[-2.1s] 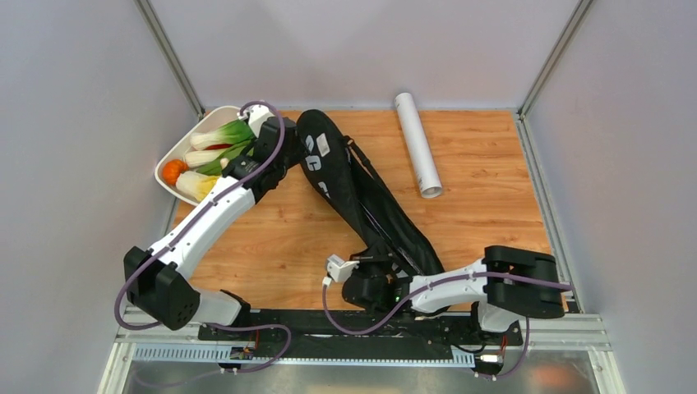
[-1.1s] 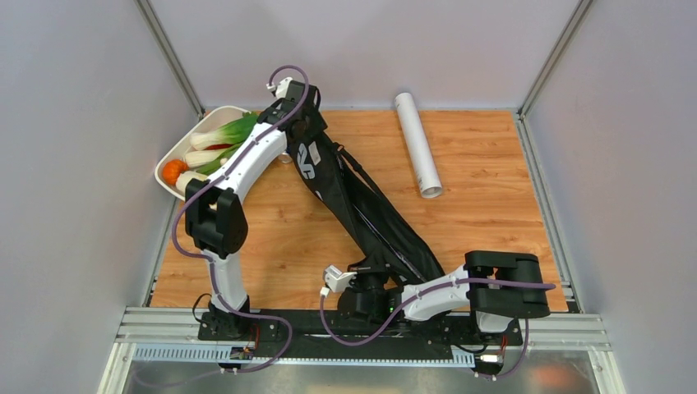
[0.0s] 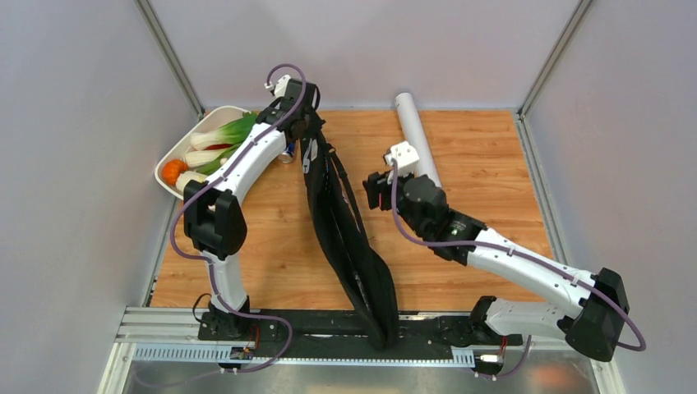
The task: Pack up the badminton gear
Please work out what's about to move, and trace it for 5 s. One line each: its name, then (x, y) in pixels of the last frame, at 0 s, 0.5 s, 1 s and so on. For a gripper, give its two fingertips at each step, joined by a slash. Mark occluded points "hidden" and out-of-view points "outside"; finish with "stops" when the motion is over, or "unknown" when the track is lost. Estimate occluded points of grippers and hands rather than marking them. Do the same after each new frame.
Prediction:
black Crossway racket bag: (347, 237) (347, 239) (346, 239) (346, 239) (346, 239) (346, 238) (346, 238) (345, 238) (346, 238) (353, 237) (365, 217)
robot's left gripper: (316, 127)/(316, 127) (317, 127)/(317, 127) (317, 127)/(317, 127) (317, 127)/(317, 127) (318, 127)/(318, 127) (319, 127)/(319, 127) (318, 127)/(318, 127) (318, 128)/(318, 128) (318, 127)/(318, 127) (324, 125)/(324, 125) (322, 110)/(322, 110)
robot's right gripper: (363, 183)/(382, 175) (332, 172)/(344, 169) (330, 162)/(337, 161) (327, 158)/(335, 157) (325, 156)/(332, 156) (322, 156)/(330, 155) (321, 154)/(327, 154) (323, 155)/(326, 154) (328, 158)/(328, 158) (348, 188)/(348, 188) (385, 237)/(385, 237)

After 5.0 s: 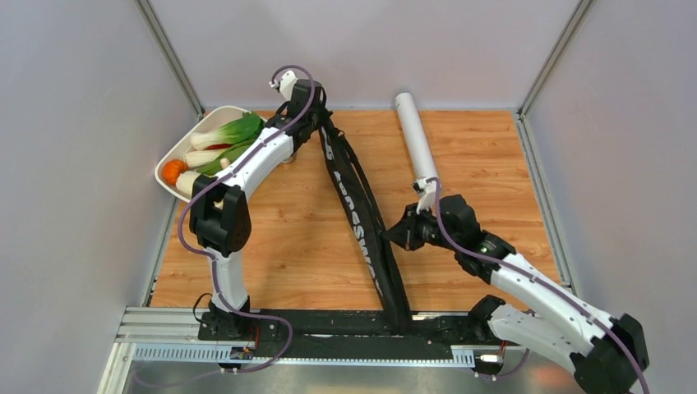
black Crossway racket bag: (365, 218) (361, 204) stops
robot's left gripper: (322, 111)/(322, 111) (313, 95)/(313, 95) (308, 102)/(308, 102) stops
robot's right gripper: (383, 235)/(383, 235) (412, 273)/(412, 273) (404, 254)/(414, 254) (400, 242)/(416, 240) (398, 233)/(416, 230) (403, 237)/(414, 236) (407, 232)/(420, 231) (389, 240)/(401, 241) (387, 246)/(399, 247) (390, 243)/(395, 244) (397, 238)/(401, 239)

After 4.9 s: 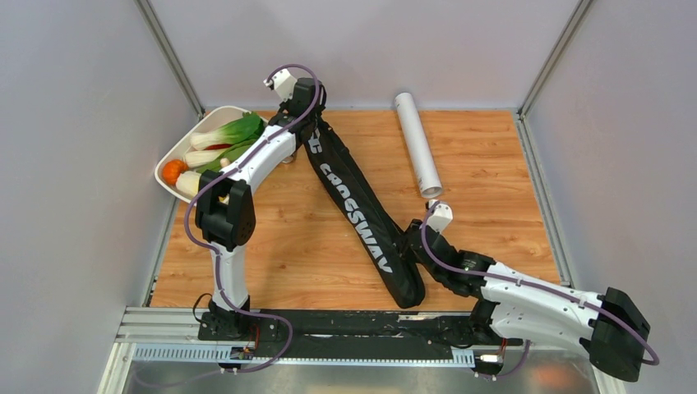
black Crossway racket bag: (360, 206) (360, 206) (360, 206) (360, 206) (360, 207) (355, 200) (352, 194) (352, 193) (358, 189) (364, 185) (364, 185)
robot's left gripper: (310, 105)/(310, 105) (310, 105)/(310, 105) (310, 105)/(310, 105) (310, 105)/(310, 105) (308, 103)/(308, 103) (304, 96)/(304, 96) (301, 90)/(301, 90) (304, 89)/(304, 89) (319, 91)/(333, 82) (320, 114)/(346, 108) (304, 181)/(326, 189)
robot's right gripper: (397, 239)/(401, 239) (395, 239)/(402, 240) (395, 243)/(397, 244) (400, 241)/(400, 241) (402, 260)/(402, 260) (408, 275)/(408, 275) (411, 288)/(411, 288) (408, 279)/(421, 281) (404, 242)/(434, 243) (408, 236)/(440, 235) (418, 224)/(449, 227)

